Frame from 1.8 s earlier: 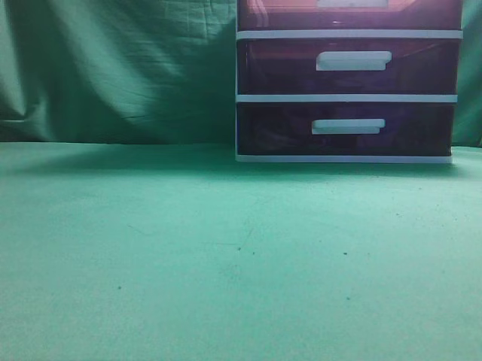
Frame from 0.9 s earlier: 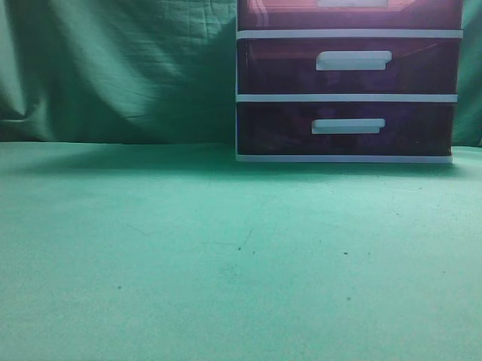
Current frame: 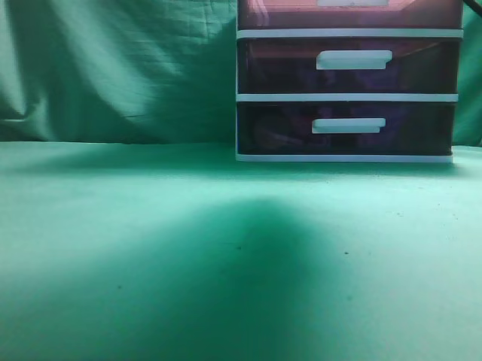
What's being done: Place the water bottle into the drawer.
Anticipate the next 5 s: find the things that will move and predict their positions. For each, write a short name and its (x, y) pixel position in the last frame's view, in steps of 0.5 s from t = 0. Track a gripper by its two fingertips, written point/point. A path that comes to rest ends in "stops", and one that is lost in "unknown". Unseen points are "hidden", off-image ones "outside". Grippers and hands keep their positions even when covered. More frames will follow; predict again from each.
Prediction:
translucent purple drawer: (349, 12) (349, 12) (349, 12) (354, 11) (359, 11) (362, 11) stops
black gripper: outside (360, 8)/(392, 2) (355, 26)/(380, 29) (377, 16)/(397, 19) (398, 7)/(415, 9) (410, 2)/(425, 3) outside outside outside outside outside

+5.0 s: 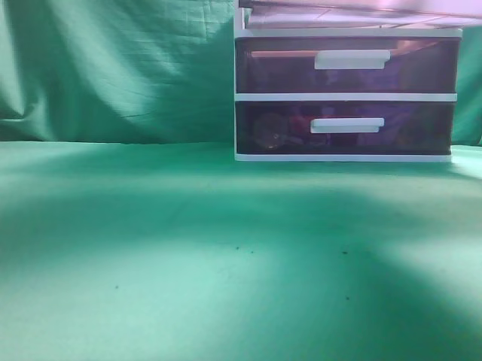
translucent purple drawer: (363, 11) (363, 11) (363, 11) (363, 11) (359, 11) (358, 11) (358, 11) (357, 10) (355, 9) (352, 11) (352, 12)
clear water bottle: (365, 4) (350, 6) (395, 8) (395, 7) (384, 8) (381, 8) (378, 8) (373, 8) (365, 9) stops

